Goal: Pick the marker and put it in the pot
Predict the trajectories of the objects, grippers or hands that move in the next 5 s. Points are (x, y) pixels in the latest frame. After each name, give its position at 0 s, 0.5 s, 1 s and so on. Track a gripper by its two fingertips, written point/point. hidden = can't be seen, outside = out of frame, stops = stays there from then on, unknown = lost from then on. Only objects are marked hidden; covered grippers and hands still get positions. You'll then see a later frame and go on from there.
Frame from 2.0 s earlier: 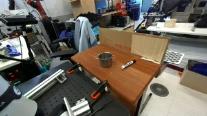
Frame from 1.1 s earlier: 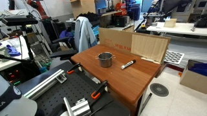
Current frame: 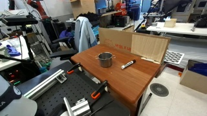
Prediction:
black and white marker: (128, 64) (128, 64) (128, 64) (128, 64) (128, 64) (128, 64) (128, 64) (129, 65) (130, 65) (130, 61) (128, 53)
gripper: outside outside (97, 18)/(84, 13) (113, 38)/(102, 32) (124, 49)/(114, 44) (131, 59)/(121, 53) (134, 66)/(125, 60) (135, 68)/(128, 64) (134, 67)/(131, 65) (133, 64)/(131, 62) (131, 54)/(128, 53)

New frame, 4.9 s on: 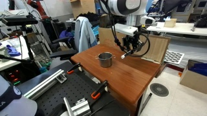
black and white marker: (129, 53) (120, 50) (109, 46) (107, 50) (107, 53) (107, 55) (107, 56) stops
gripper: (132, 55)/(129, 53) (124, 50)/(121, 49) (113, 46)/(110, 45) (110, 49)/(108, 48) (109, 52)/(106, 51) (109, 54)/(106, 53) (111, 59)/(106, 57) (112, 59)/(105, 57) (111, 57)/(108, 56) (113, 47)/(109, 46) (109, 44)/(106, 43)

